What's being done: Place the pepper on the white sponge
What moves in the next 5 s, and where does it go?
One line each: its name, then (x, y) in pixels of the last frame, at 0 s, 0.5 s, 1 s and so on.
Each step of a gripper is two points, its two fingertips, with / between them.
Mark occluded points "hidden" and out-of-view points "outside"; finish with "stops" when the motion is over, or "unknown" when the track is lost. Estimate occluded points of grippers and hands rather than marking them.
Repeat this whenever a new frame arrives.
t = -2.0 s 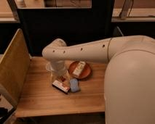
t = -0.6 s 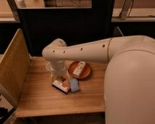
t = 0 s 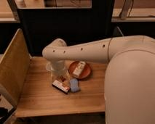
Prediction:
robot's right gripper: (54, 81)/(69, 80) (53, 76)/(67, 78) (53, 75)/(67, 79) (53, 75)/(67, 78) (51, 74)/(65, 76) (54, 73)/(67, 74) (62, 72)/(74, 75) (61, 72)/(73, 75) (61, 70)/(72, 76) (60, 70)/(71, 76) (60, 71)/(71, 77)

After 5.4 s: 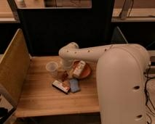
dark red pepper: (65, 75) (65, 75) (65, 75) (65, 75) (63, 75) (61, 75) (62, 72) (67, 71) (71, 73) stops
robot's right gripper: (60, 71)/(71, 77) (56, 76)/(67, 81) (56, 76)/(67, 80) (59, 75)/(69, 78) (59, 74)/(66, 77) (61, 76)/(62, 76) (62, 72)/(63, 72) (68, 71)/(69, 71) (72, 73)/(73, 74) stops

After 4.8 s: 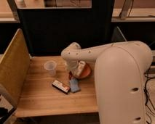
dark red pepper: (71, 74) (71, 74) (71, 74) (71, 74) (70, 78) (69, 85) (69, 85) (69, 85) (69, 85) (70, 85) (72, 86)
robot's right gripper: (72, 74)/(73, 74) (72, 74)/(73, 74) (72, 74)/(73, 74) (72, 74)/(73, 74) (70, 77)/(71, 77) (70, 82)/(71, 82) (70, 82)/(71, 82) (70, 83)/(71, 82) (71, 83)/(72, 82) (72, 83)/(73, 83) (73, 82)/(74, 81)

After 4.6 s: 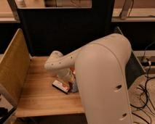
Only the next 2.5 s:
dark red pepper: (70, 85) (72, 86) (74, 88) (76, 88) (75, 88) (75, 88)
robot's right gripper: (71, 83)/(72, 83) (74, 81)/(75, 80) (78, 80)/(79, 80) (77, 88)/(78, 88) (77, 88)/(78, 88) (75, 88)/(76, 88)

